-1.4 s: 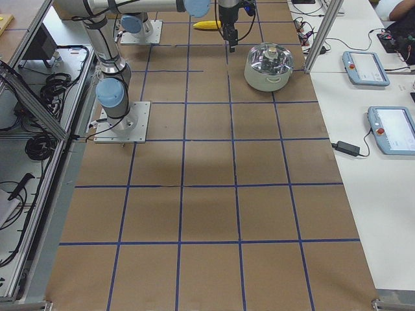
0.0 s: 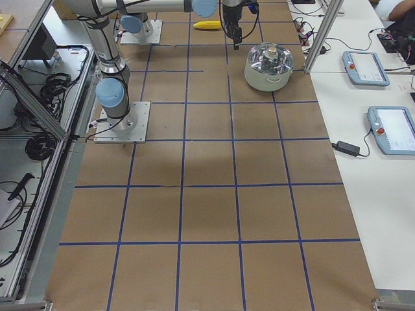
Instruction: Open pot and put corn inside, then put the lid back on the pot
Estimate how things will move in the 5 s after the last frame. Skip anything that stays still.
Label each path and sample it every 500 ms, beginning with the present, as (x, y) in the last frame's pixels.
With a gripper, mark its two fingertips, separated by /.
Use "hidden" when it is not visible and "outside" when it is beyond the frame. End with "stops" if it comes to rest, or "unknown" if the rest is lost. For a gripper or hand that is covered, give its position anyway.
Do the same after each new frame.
glass pot lid: (270, 58) (270, 58) (270, 58) (270, 58) (270, 58) (270, 58) (270, 59) (267, 56) (255, 46) (244, 35) (239, 33)
robot's left gripper: outside outside outside outside outside outside outside outside outside outside (217, 5)/(216, 13)
robot's right gripper: (231, 38)/(237, 50) (245, 33)/(251, 44) (263, 40)/(269, 51) (270, 46)/(275, 56) (272, 45)/(277, 55) (271, 47)/(276, 57) (272, 51)/(275, 57) (272, 49)/(275, 55) (269, 35)/(273, 41) (245, 22)/(249, 28) (239, 20)/(243, 26)

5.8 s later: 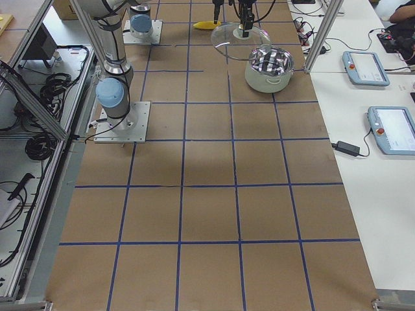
glass pot lid: (241, 41) (241, 42) (242, 43) (235, 43) (224, 46) (211, 49) (212, 50) (215, 49) (219, 49) (220, 49) (224, 49)
yellow corn cob: (207, 25) (207, 24) (206, 23) (218, 12) (240, 19) (263, 31) (268, 43) (269, 55) (270, 67) stops
robot's left gripper: (215, 13)/(215, 21) (214, 20)/(213, 28) (212, 19)/(211, 23) (226, 9)/(226, 11) (250, 10)/(250, 13) (272, 25)/(272, 28) (273, 41)/(274, 44) (274, 46)/(274, 51) (275, 40)/(276, 50) (272, 33)/(272, 43) (262, 15)/(264, 24)
robot's right gripper: (243, 30)/(246, 37) (244, 32)/(247, 39) (244, 32)/(247, 39) (237, 32)/(240, 39) (222, 42)/(224, 50) (212, 40)/(214, 48) (214, 39)/(215, 46) (214, 41)/(216, 48) (221, 39)/(223, 47) (222, 39)/(224, 46) (226, 40)/(228, 47)

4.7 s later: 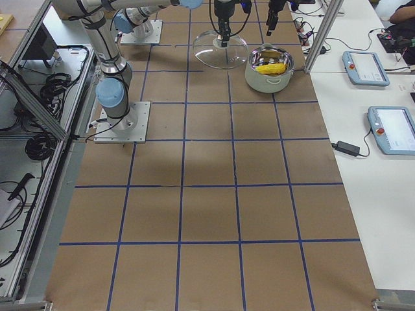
glass pot lid: (220, 49) (228, 50) (238, 51) (250, 54) (263, 57) (271, 59) stops
robot's left gripper: (267, 24)/(268, 33) (257, 7)/(258, 17) (255, 3)/(256, 13) outside/(247, 7) outside/(229, 6) outside/(222, 1) outside outside outside outside outside
robot's right gripper: (223, 39)/(225, 46) (231, 40)/(233, 47) (244, 44)/(246, 50) (261, 46)/(263, 52) (270, 49)/(272, 55) (271, 50)/(274, 55) (271, 49)/(274, 55) (275, 48)/(277, 53) stops

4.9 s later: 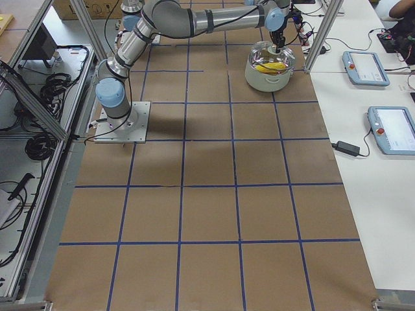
robot's right gripper: (275, 46)/(278, 51) (274, 47)/(277, 53) (272, 49)/(275, 54) (271, 48)/(275, 55) (273, 46)/(277, 56) (277, 46)/(283, 56) (268, 41)/(275, 51) (252, 38)/(258, 49) (238, 33)/(244, 44) (234, 31)/(240, 42) (234, 31)/(240, 42)

